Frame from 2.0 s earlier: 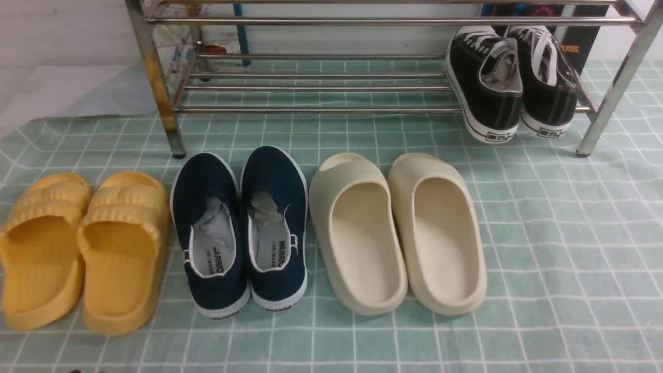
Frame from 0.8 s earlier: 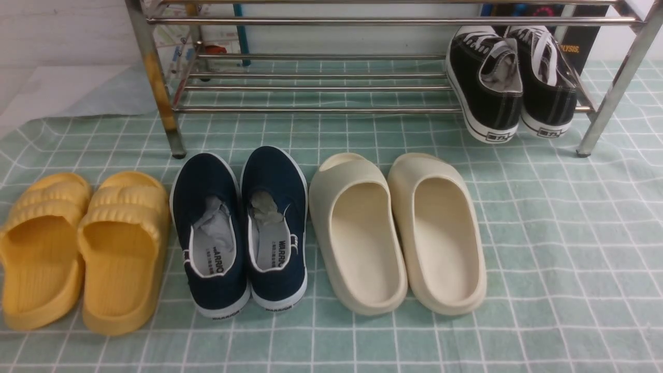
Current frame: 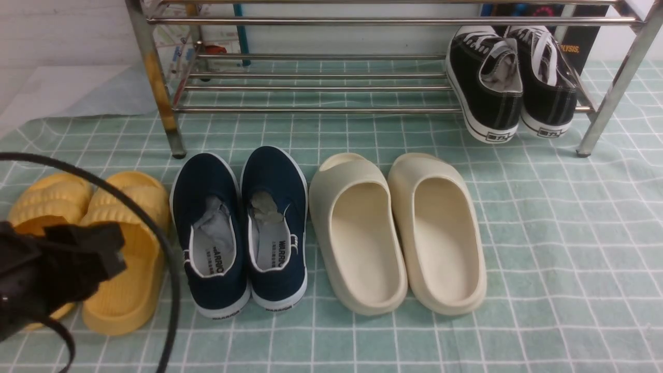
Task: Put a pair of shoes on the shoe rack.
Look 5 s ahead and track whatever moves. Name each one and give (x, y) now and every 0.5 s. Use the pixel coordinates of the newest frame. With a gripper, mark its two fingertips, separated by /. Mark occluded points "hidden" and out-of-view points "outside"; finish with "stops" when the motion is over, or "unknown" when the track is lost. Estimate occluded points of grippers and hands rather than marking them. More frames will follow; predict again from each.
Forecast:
navy slip-on shoe: (210, 234) (210, 234) (210, 234) (215, 208) (225, 144) (245, 100) (256, 80) (247, 78) stops
robot's left gripper: (92, 231)/(117, 226) (180, 248)/(180, 248) (183, 245)/(198, 240) (193, 251)/(196, 251) (188, 150)/(191, 149) (229, 103)/(231, 103) (234, 78)/(236, 78) (234, 69)/(244, 66) (213, 74)/(247, 67) (223, 71)/(243, 68) (200, 169)/(222, 163)

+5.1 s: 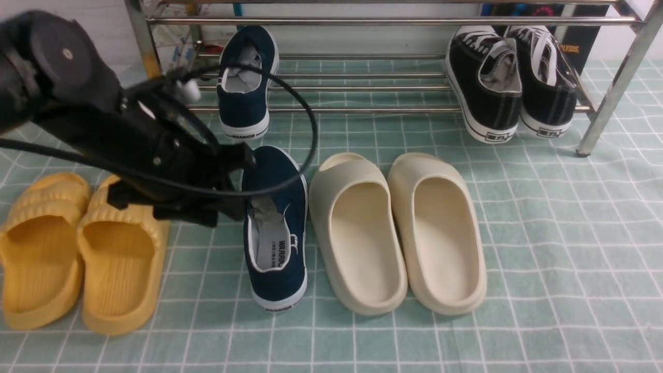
navy slip-on shoe: (275, 227) (275, 227) (263, 227) (278, 191) (318, 117) (314, 88) (308, 80) stops
robot's left gripper: (223, 213)/(246, 206) (244, 218)/(277, 215) (258, 245)/(258, 245) (249, 212)/(249, 212) (315, 118)/(315, 118) (300, 91)/(300, 91) (302, 69)/(312, 66) (290, 62)/(315, 57) (294, 72)/(294, 72) (334, 115)/(334, 115) (272, 79)/(272, 79)

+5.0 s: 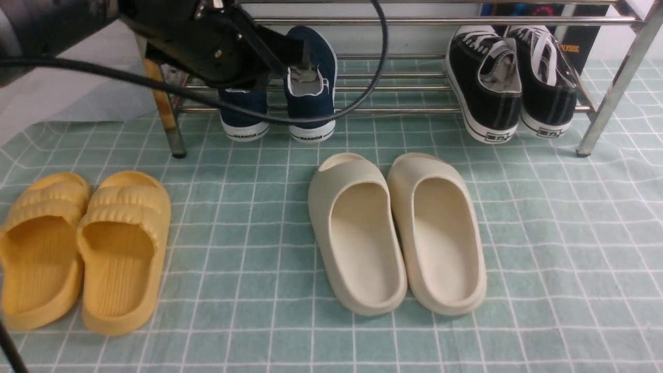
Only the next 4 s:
robot's left gripper: (272, 79)/(272, 79) (200, 66)/(200, 66) (95, 226)/(95, 226) (112, 281)/(112, 281) (34, 312)/(34, 312) outside stops

